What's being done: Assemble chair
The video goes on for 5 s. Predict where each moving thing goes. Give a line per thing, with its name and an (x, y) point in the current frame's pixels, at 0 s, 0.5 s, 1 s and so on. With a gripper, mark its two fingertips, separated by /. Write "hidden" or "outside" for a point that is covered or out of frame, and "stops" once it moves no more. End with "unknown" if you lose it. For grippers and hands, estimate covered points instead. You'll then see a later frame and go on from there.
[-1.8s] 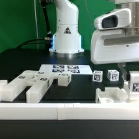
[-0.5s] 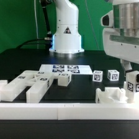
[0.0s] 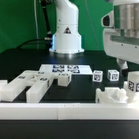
gripper: (128, 77)/outside (124, 78)/outside (122, 80)/outside (123, 81)/outside (127, 81)/outside (129, 81)/outside (128, 80)/outside (130, 79)/outside (125, 78)/outside (121, 80)/outside (122, 81)/outside

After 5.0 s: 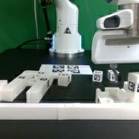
gripper: (122, 81)/outside (123, 82)/outside (130, 82)/outside (129, 81)/outside (130, 81)/outside (132, 80)/outside (126, 80)/outside (121, 81)/outside (122, 82)/outside (125, 83)/outside (130, 82)/outside

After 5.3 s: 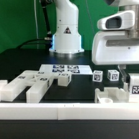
gripper: (130, 82)/outside (129, 82)/outside (131, 81)/outside (130, 81)/outside (123, 81)/outside (121, 82)/outside (122, 83)/outside (127, 84)/outside (130, 83)/outside (129, 82)/outside (131, 82)/outside

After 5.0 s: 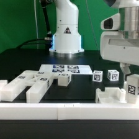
gripper: (131, 82)/outside (130, 81)/outside (124, 81)/outside (121, 82)/outside (122, 84)/outside (122, 85)/outside (128, 84)/outside (128, 83)/outside (130, 82)/outside (127, 81)/outside (122, 81)/outside

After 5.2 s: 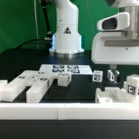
white chair leg with tags: (134, 90) (134, 90) (134, 90) (134, 90) (133, 90) (130, 90) (129, 90) stops
gripper: (121, 82)/outside (122, 84)/outside (123, 85)/outside (128, 84)/outside (128, 83)/outside (124, 83)/(137, 84) (117, 78)/outside (109, 67)/(137, 68) (108, 67)/(136, 69) (84, 60)/(109, 61) (78, 60)/(104, 61)

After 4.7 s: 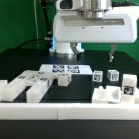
gripper: (80, 60)/(106, 61) (68, 60)/(91, 61) (62, 64)/(84, 66) (57, 66)/(77, 69) (53, 66)/(73, 68) (52, 68)/(72, 69) (53, 68)/(74, 69) (55, 69)/(75, 70) (56, 73)/(77, 74) (57, 77)/(77, 78) (56, 79)/(76, 80)

